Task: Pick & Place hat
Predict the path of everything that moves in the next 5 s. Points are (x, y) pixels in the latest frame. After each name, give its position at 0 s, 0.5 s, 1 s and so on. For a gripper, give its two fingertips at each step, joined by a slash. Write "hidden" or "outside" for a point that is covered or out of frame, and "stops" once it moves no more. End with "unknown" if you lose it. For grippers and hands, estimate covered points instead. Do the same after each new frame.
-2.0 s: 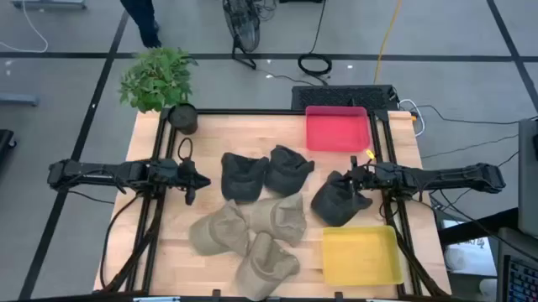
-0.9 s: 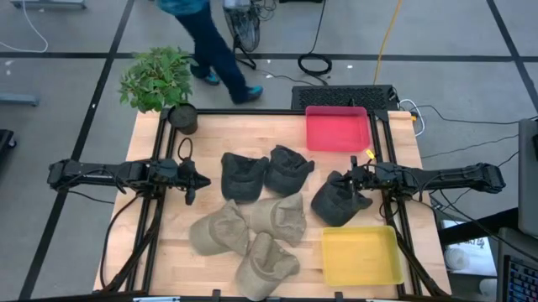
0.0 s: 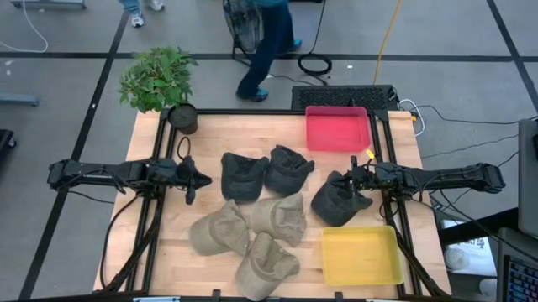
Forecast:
robot's left gripper: (213, 180)/(213, 182) (216, 169)/(216, 171) (216, 164)/(215, 165) stops
robot's right gripper: (330, 184)/(330, 184) (329, 176)/(329, 176) (338, 155)/(338, 155) (337, 155)/(337, 155) (337, 155)/(337, 155) (340, 152)/(340, 152) (356, 141)/(356, 141) (374, 122)/(374, 122) (330, 146)/(330, 146) (335, 170)/(335, 170) (356, 119)/(356, 119)

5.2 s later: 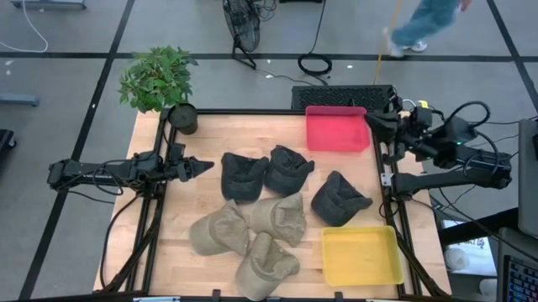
black cap: (339, 200) (339, 200) (339, 200) (339, 200) (339, 200) (339, 200) (339, 200) (338, 201) (333, 196) (337, 177) (350, 154)
robot's right gripper: (361, 115)/(361, 115) (335, 126)/(341, 119) (348, 173)/(353, 167) (335, 206)/(338, 201) (344, 205)/(347, 199) (338, 205)/(340, 199) (335, 204)/(338, 198) (331, 204)/(333, 201) (328, 201)/(328, 201) (317, 172)/(317, 172) (336, 136)/(336, 136)

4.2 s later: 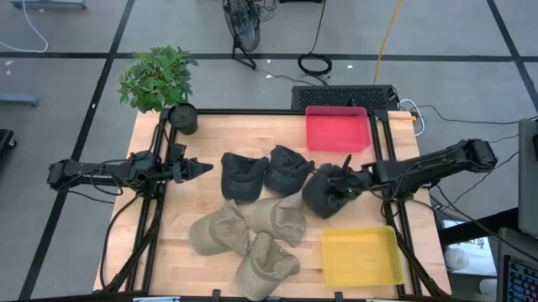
black cap: (330, 191) (342, 168) (355, 145) (365, 128) (371, 122) (367, 119) (365, 118) (366, 121) (367, 123) (368, 125) (370, 130)
robot's right gripper: (323, 192)/(323, 192) (321, 153)/(321, 153) (348, 129)/(348, 129) (367, 131)/(367, 131) (366, 119)/(366, 119) (359, 119)/(359, 119) (360, 114)/(360, 114) (356, 125)/(357, 125) (359, 124)/(359, 124) (360, 123)/(360, 123) (362, 131)/(362, 131)

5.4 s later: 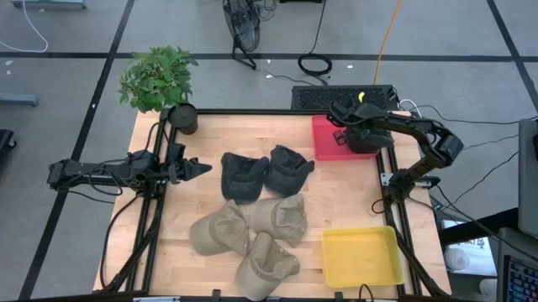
robot's right gripper: (361, 130)/(361, 130) (356, 132)/(359, 130) (358, 133)/(359, 132) (362, 137)/(363, 137) (364, 138)/(364, 138) (366, 139)/(366, 139) (364, 139)/(366, 139) (363, 129)/(369, 127) (315, 122)/(320, 119) (292, 167)/(293, 160) (277, 180)/(279, 173)

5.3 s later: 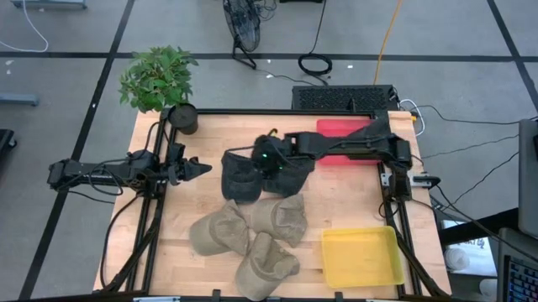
black cap: (288, 170) (288, 170) (288, 170) (288, 170) (286, 171) (285, 172) (285, 166) (303, 138) (361, 127) (359, 132) (365, 133)
robot's right gripper: (257, 173)/(257, 165) (266, 170)/(267, 163) (283, 161)/(286, 155) (291, 176)/(295, 168) (283, 174)/(287, 166) (287, 178)/(291, 171) (286, 173)/(286, 173) (300, 137)/(300, 137) (359, 129)/(359, 129) (359, 139)/(359, 139) (366, 136)/(366, 136)

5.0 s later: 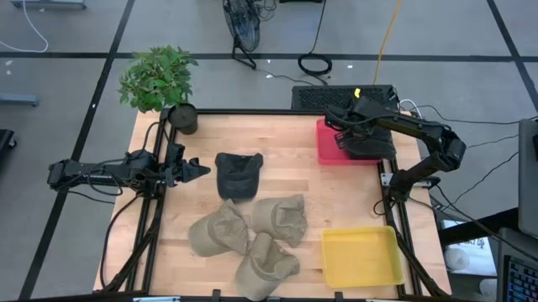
black cap: (365, 133) (363, 134) (363, 135) (367, 144) stops
robot's right gripper: (366, 136)/(366, 136) (362, 138)/(362, 138) (361, 137)/(361, 137) (365, 150)/(365, 150) (363, 149)/(363, 149) (363, 150)/(363, 150) (360, 151)/(365, 149) (362, 147)/(368, 144) (341, 125)/(348, 122) (265, 146)/(269, 144) (245, 165)/(246, 159)

